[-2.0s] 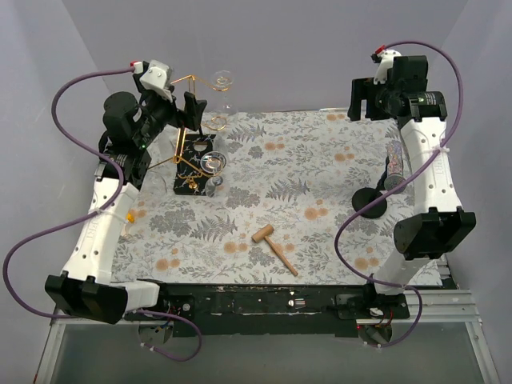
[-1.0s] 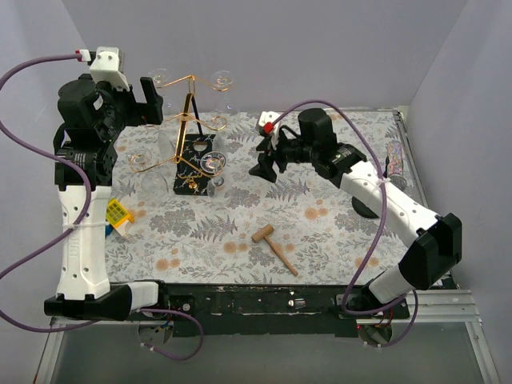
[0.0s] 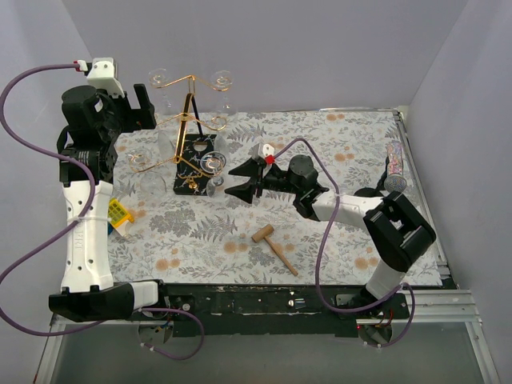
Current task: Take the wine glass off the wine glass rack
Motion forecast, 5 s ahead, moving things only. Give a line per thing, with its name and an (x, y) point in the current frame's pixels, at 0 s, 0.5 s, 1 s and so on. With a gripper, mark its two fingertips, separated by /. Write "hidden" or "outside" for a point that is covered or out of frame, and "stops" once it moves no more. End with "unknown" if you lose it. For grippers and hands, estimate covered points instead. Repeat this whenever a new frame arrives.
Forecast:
robot's left gripper: (116, 107)/(153, 105) (116, 108)/(153, 107) (120, 113)/(155, 113) (120, 114)/(155, 115) (121, 116)/(156, 117) (121, 121)/(156, 121) (121, 123)/(156, 123) (121, 123)/(157, 123) (127, 122)/(162, 124) (142, 128)/(174, 134) (151, 127)/(181, 136)
robot's right gripper: (225, 189)/(229, 172) (218, 183)/(223, 167) (211, 181)/(216, 166) (207, 179)/(212, 163) (209, 179)/(215, 164) (211, 177)/(217, 163) (211, 180)/(221, 158) (211, 183)/(220, 161) (236, 170)/(248, 148) (270, 176)/(285, 156) (286, 185)/(296, 173)

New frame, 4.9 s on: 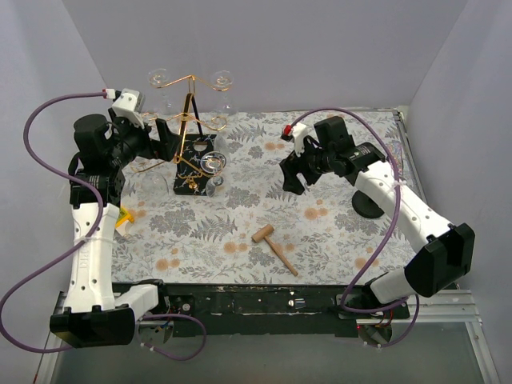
robot's left gripper: (151, 127)/(181, 136) (152, 128)/(182, 136) (149, 129)/(180, 137) (136, 118)/(170, 125) (135, 118)/(168, 124) (137, 118)/(170, 125) (143, 120)/(175, 128) (152, 122)/(184, 132) (155, 129)/(186, 140) (148, 125)/(180, 134) (147, 125)/(179, 134)
robot's right gripper: (283, 187)/(297, 171) (283, 186)/(295, 168) (260, 181)/(264, 163) (233, 180)/(233, 178) (218, 182)/(218, 180) (234, 187)/(234, 185) (248, 197)/(253, 170) (255, 183)/(255, 183) (241, 200)/(243, 181) (224, 189)/(226, 171) (217, 183)/(219, 169)

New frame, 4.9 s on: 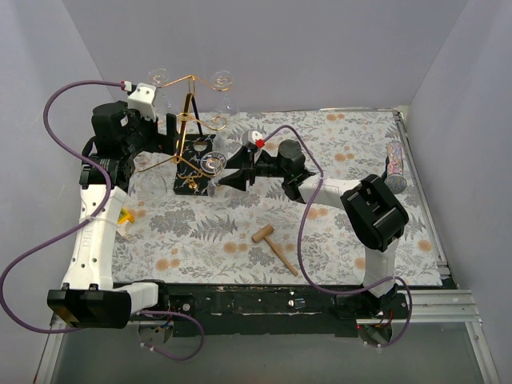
robot's left gripper: (147, 125)/(179, 134) (147, 128)/(179, 136) (147, 128)/(179, 136) (148, 129)/(180, 137) (149, 130)/(181, 138) (149, 130)/(181, 138) (150, 132)/(181, 140) (174, 142)/(199, 157) (184, 150)/(206, 166) (181, 150)/(203, 166) (176, 149)/(200, 164)
robot's right gripper: (218, 181)/(220, 166) (212, 179)/(213, 168) (211, 174)/(211, 172) (211, 174)/(212, 172) (211, 175)/(211, 173) (207, 176)/(207, 174) (209, 177)/(209, 175) (212, 175)/(212, 173) (212, 179)/(212, 177) (207, 179)/(207, 177) (199, 177)/(200, 175)

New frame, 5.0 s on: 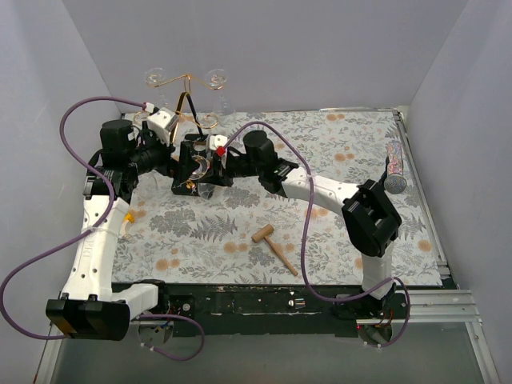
clear wine glass: (204, 178) (204, 177) (205, 168) (224, 167) (259, 164) (288, 168) (296, 178) (296, 187) (295, 195) stops
robot's left gripper: (176, 149)/(200, 163) (168, 146)/(195, 159) (164, 146)/(191, 158) (163, 146)/(191, 158) (183, 137)/(207, 157) (240, 151)/(243, 190) (275, 174)/(267, 206) (288, 184)/(279, 212) (295, 190)/(285, 216) (298, 194)/(289, 216) (299, 199)/(291, 219)
robot's right gripper: (199, 178)/(199, 176) (198, 176)/(198, 174) (198, 168)/(199, 166) (215, 168)/(216, 166) (255, 148)/(256, 147) (284, 152)/(285, 152) (303, 156)/(304, 157) (294, 170)/(295, 171) (292, 177)/(292, 179) (290, 180)/(290, 182) (288, 179)/(292, 193)

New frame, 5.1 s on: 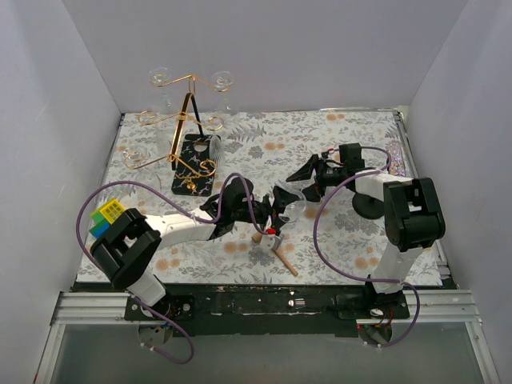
clear wine glass: (293, 198) (297, 193) (290, 184) (287, 185) (285, 186) (285, 187) (285, 187) (285, 187) (286, 185) (298, 172) (335, 141)
robot's left gripper: (298, 199)/(291, 219) (299, 186)/(294, 209) (297, 173)/(295, 197) (296, 165)/(301, 188) (286, 163)/(297, 180) (284, 157)/(301, 177) (275, 126)/(294, 143) (221, 81)/(247, 97) (205, 86)/(232, 103) (205, 80)/(233, 97) (204, 80)/(232, 97)
robot's right gripper: (287, 180)/(293, 195) (295, 179)/(307, 195) (303, 163)/(317, 174) (315, 144)/(330, 140) (321, 167)/(333, 152) (321, 168)/(333, 150) (301, 174)/(308, 149) (278, 175)/(284, 153) (279, 182)/(288, 163) (290, 162)/(302, 148) (326, 132)/(343, 123)

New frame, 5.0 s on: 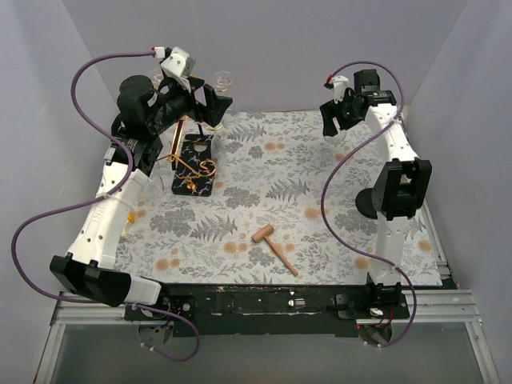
clear wine glass: (333, 142) (340, 138) (345, 135) (348, 134) hidden hidden (348, 134) stops
robot's left gripper: (204, 81)/(232, 98) (203, 83)/(232, 99) (198, 79)/(228, 95) (179, 69)/(213, 82) (175, 86)/(207, 98) (167, 82)/(201, 95) (162, 80)/(196, 93) (164, 82)/(198, 95) (165, 87)/(198, 100) stops
robot's right gripper: (324, 133)/(340, 124) (337, 127)/(358, 118) (338, 115)/(361, 107) (296, 113)/(310, 96) (260, 137)/(266, 121) (245, 139)/(248, 127) (228, 141)/(230, 131) (214, 138)/(218, 128) (211, 135)/(214, 128) (211, 133)/(212, 131) (214, 130)/(214, 130)

